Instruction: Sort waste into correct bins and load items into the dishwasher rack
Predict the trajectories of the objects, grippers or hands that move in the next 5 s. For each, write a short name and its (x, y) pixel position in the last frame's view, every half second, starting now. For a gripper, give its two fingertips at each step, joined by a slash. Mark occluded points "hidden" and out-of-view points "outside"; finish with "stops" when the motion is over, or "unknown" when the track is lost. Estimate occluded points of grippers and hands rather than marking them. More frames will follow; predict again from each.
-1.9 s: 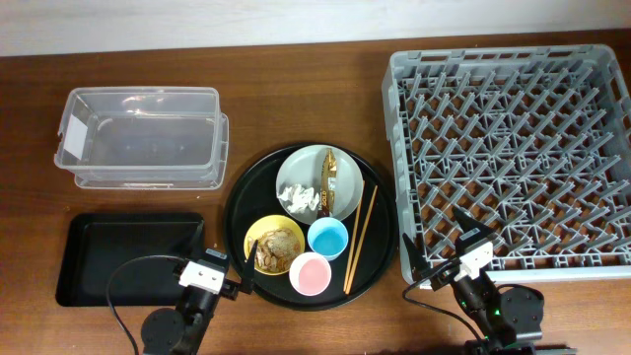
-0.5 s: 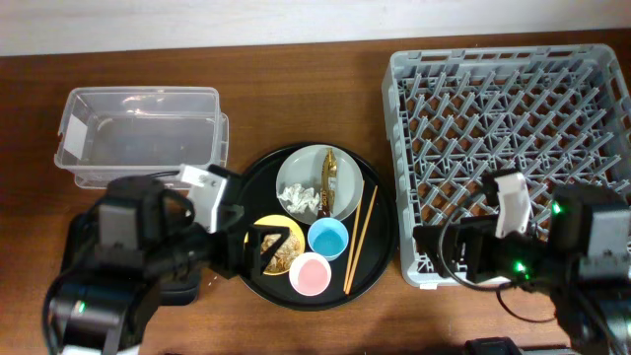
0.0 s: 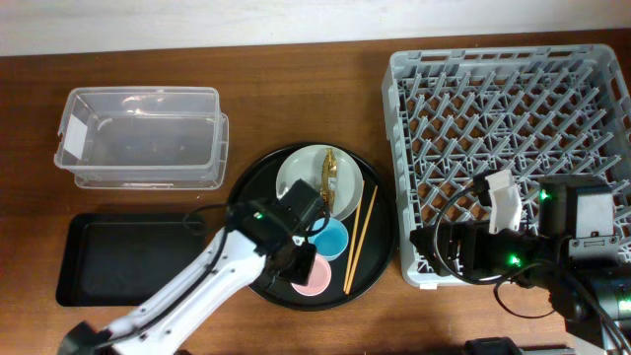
pink cup: (311, 274) (305, 285) (330, 230) (342, 214) (344, 223) (390, 194) (422, 212) (433, 220) (434, 223) (434, 224) hidden
blue cup: (327, 239) (327, 239) (327, 239) (327, 239) (327, 239) (327, 239) (327, 239) (327, 239) (328, 244) (333, 185) (361, 193)
robot's left gripper: (280, 268)/(304, 274) (284, 284)/(284, 284) (298, 202)/(298, 202) (312, 210)/(312, 210) (314, 213)/(314, 213) (293, 206)/(317, 218) (262, 211)/(305, 221) (275, 223)/(316, 232) (313, 233)/(317, 234) (316, 183)/(316, 183) (325, 188)/(325, 188)
robot's right gripper: (412, 236)/(455, 232) (413, 236)/(455, 232) (383, 241)/(402, 212) (354, 256)/(352, 207) (350, 255)/(347, 209) (426, 207)/(446, 203) (446, 214)/(473, 220) (427, 214)/(471, 222) (436, 225)/(484, 231) (390, 237)/(415, 222) (353, 221)/(368, 192)

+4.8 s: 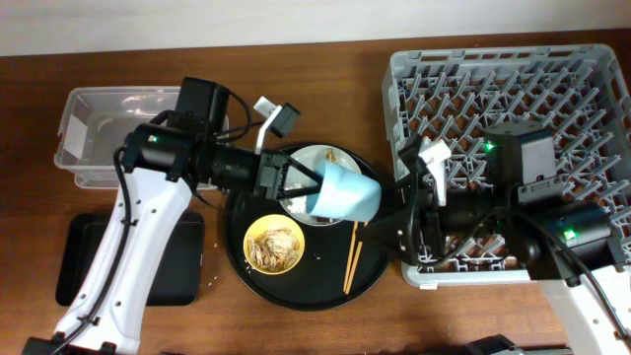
blue cup: (344, 193) (386, 194) (427, 194) (471, 199) (504, 211) (497, 215) (490, 219) (483, 223) stops
yellow bowl: (274, 245) (274, 245) (274, 245) (274, 245) (274, 245) (265, 238) (255, 231) (246, 225) (191, 241) (183, 234) (183, 229)
food scraps: (275, 248) (275, 248) (275, 248) (275, 248) (275, 248) (266, 242) (256, 236) (246, 230) (180, 257) (172, 263) (174, 266)
rectangular black bin: (131, 259) (131, 259) (131, 259) (131, 259) (131, 259) (131, 259) (131, 259) (131, 259) (137, 258) (145, 257) (145, 257)
robot's left gripper: (328, 187)/(328, 187) (327, 188)/(327, 188) (333, 193)/(333, 193) (291, 202)/(326, 206) (297, 219)/(343, 235) (284, 218)/(332, 232) (298, 262)/(304, 263) (275, 228)/(275, 228) (201, 228)/(201, 228) (179, 215)/(179, 215) (180, 217)/(180, 217)
robot's right gripper: (357, 233)/(369, 201) (351, 219)/(370, 193) (352, 218)/(356, 199) (477, 221)/(501, 231) (494, 211)/(520, 224) (487, 196)/(525, 215) (469, 205)/(507, 222) stops

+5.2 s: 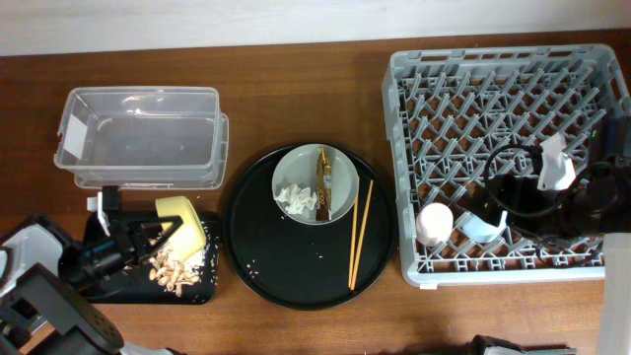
yellow bowl: (181, 227) (193, 224) (220, 227) (261, 243) (267, 247) stops
crumpled white napkin: (297, 199) (297, 199) (297, 199) (297, 199) (297, 199) (297, 201) (219, 144) (194, 142) (190, 148) stops
gold and brown wrapper: (323, 183) (323, 183) (323, 183) (323, 183) (323, 183) (323, 183) (323, 183) (323, 183) (320, 186) (240, 154) (178, 133)
robot's left gripper: (182, 219)/(182, 219) (197, 216)/(197, 216) (227, 226)/(227, 226) (284, 250)/(295, 252) (267, 182)/(303, 184) (296, 201)/(296, 201) (233, 132)/(233, 132) (241, 140)/(272, 141) (322, 188)/(331, 190) (283, 144)/(283, 144) (168, 131)/(208, 122)

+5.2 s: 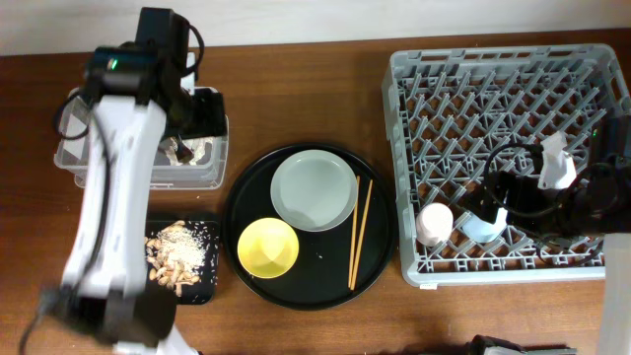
yellow bowl: (268, 248) (268, 248) (268, 248) (268, 248) (268, 248) (268, 248) (268, 248) (268, 248) (268, 248) (271, 258) (274, 265)
grey plate: (314, 190) (314, 190) (314, 190) (314, 190) (314, 190) (314, 190) (314, 190) (314, 190) (314, 190) (305, 197) (300, 201)
wooden chopstick: (362, 235) (362, 235) (362, 235) (362, 235) (362, 235) (362, 235) (362, 235) (362, 235) (362, 235) (362, 240) (383, 215)
robot's left gripper: (174, 135)/(219, 128) (172, 170)/(242, 176) (159, 164)/(228, 185) (181, 224)/(237, 240) (197, 223)/(249, 240) stops
robot's right gripper: (465, 202)/(511, 222) (465, 202)/(511, 221) (465, 202)/(511, 222) (465, 202)/(511, 221) (465, 202)/(511, 222) (465, 202)/(511, 222) (431, 208)/(475, 216) (344, 251)/(382, 251) (343, 256)/(352, 256) (352, 263)/(352, 263) (408, 188)/(408, 188)

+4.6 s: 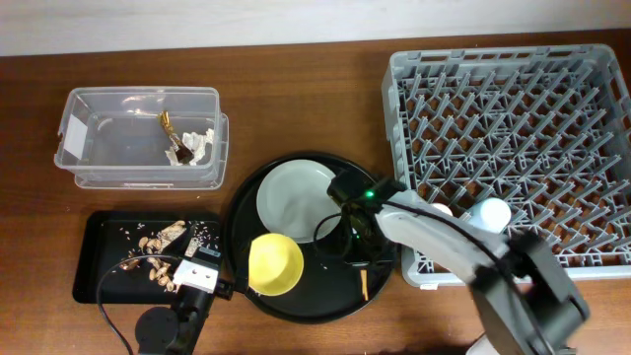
yellow bowl: (273, 264) (274, 265) (274, 265) (274, 265) (274, 265) (274, 265) (311, 237) (372, 190) (458, 151) (510, 149) (477, 170)
wooden chopstick: (363, 244) (390, 204) (412, 174) (414, 179) (415, 181) (415, 181) hidden hidden hidden (415, 181) hidden
wooden chopstick: (359, 240) (362, 237) (365, 235) (365, 235) (364, 213) (395, 183) hidden hidden hidden (415, 181) hidden
robot's right gripper: (360, 267)/(360, 267) (430, 165)/(430, 164) (388, 208)/(408, 205) (358, 250)/(377, 247) (370, 259)/(370, 259) (424, 158)/(424, 158) (328, 226)/(351, 220) (307, 273)/(307, 273) (539, 151)/(539, 151) (510, 150)/(512, 150) (320, 199)/(344, 194)

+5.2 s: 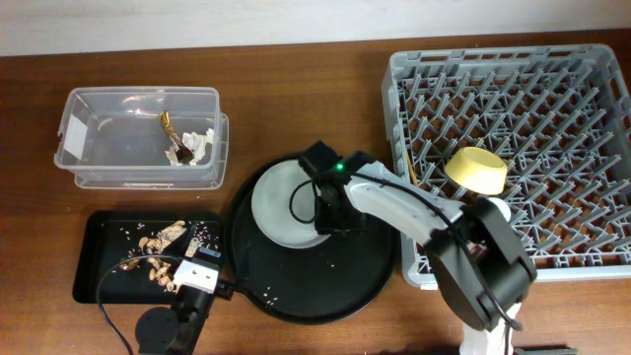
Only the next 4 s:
grey plate: (295, 204) (340, 156) (463, 91) (453, 125) (450, 136) stops
robot's right gripper: (326, 230)/(346, 230) (390, 161)/(391, 161) (505, 106)/(505, 106) (441, 139)/(475, 137) (408, 280)/(462, 237) (440, 227)/(499, 210) (415, 226)/(463, 209) stops

